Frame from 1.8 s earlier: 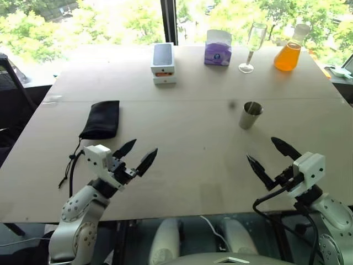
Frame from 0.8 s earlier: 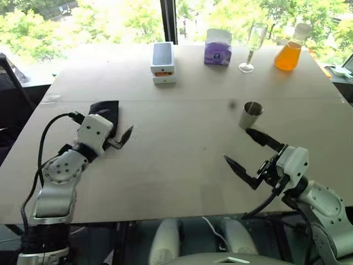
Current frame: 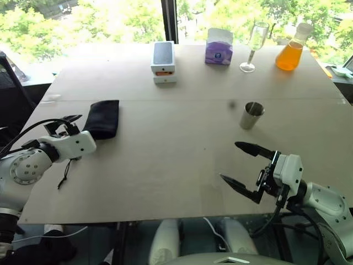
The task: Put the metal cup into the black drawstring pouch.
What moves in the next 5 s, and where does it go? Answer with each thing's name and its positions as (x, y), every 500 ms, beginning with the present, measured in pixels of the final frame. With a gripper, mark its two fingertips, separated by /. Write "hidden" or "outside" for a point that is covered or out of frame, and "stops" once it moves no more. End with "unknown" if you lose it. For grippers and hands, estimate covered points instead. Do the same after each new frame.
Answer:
black drawstring pouch: (102, 120) (103, 120) (105, 120) (172, 137) (196, 137) (202, 135) (201, 133) (202, 130) (201, 127) (201, 124) (203, 118)
metal cup: (251, 115) (251, 115) (251, 115) (251, 115) (251, 115) (251, 115) (254, 115) (233, 129) (222, 134) (217, 131) (213, 125)
left gripper: (82, 115)/(93, 141) (91, 119)/(99, 139) (99, 124)/(105, 136) (176, 137)/(178, 145) (204, 137)/(204, 144) (211, 136)/(211, 142) (210, 135)/(210, 141) (212, 131)/(211, 137) (212, 127)/(212, 133) (214, 119)/(214, 124) (218, 112)/(218, 116)
right gripper: (220, 174)/(234, 143) (219, 172)/(235, 142) (218, 169)/(236, 141) (241, 143)/(262, 120) (245, 128)/(261, 110) (244, 119)/(255, 107) (247, 117)/(255, 110) (228, 130)/(236, 126) (218, 136)/(226, 132) (209, 134)/(216, 129) (205, 128)/(211, 123)

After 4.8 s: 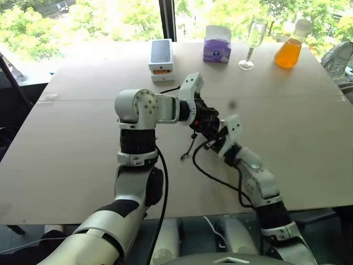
black drawstring pouch: (204, 119) (203, 117) (203, 115) (202, 111) (201, 109) (200, 107) (197, 117) (199, 117) (202, 128) (215, 129) (215, 125)
left gripper: (218, 113)/(218, 116) (218, 112)/(218, 116) (217, 111)/(217, 115) (218, 107)/(218, 111) (220, 105)/(221, 109) (220, 104)/(221, 107) (215, 104)/(216, 107) (217, 105)/(219, 108) (218, 118)/(219, 121) (229, 119)/(229, 123) (228, 114)/(229, 117)
right gripper: (206, 130)/(212, 124) (203, 125)/(209, 120) (200, 121)/(205, 116) (199, 116)/(204, 112) (199, 116)/(204, 112) (199, 116)/(206, 111) (193, 122)/(199, 117) (195, 120)/(202, 115) (199, 125)/(206, 120) (223, 135)/(229, 127) (220, 143)/(232, 134)

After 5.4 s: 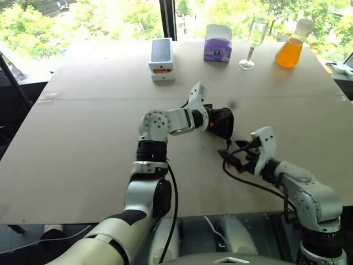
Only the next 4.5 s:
black drawstring pouch: (216, 121) (214, 116) (213, 113) (223, 108) (223, 108) (222, 109) (213, 116) (207, 117) (199, 115) (195, 114)
left gripper: (229, 111)/(230, 114) (223, 105)/(225, 108) (224, 106)/(227, 110) (239, 97)/(245, 109) (254, 86)/(264, 99) (259, 87)/(264, 93) (240, 110)/(243, 114) (215, 120)/(221, 125) (181, 126)/(194, 134) (151, 138)/(168, 148)
right gripper: (218, 151)/(235, 142) (224, 144)/(229, 140) (262, 114)/(265, 112) (268, 84)/(269, 81) (261, 79)/(263, 76) (262, 82)/(263, 78) (293, 96)/(295, 93) (289, 116)/(297, 110) (273, 139)/(290, 127) (267, 155)/(289, 139)

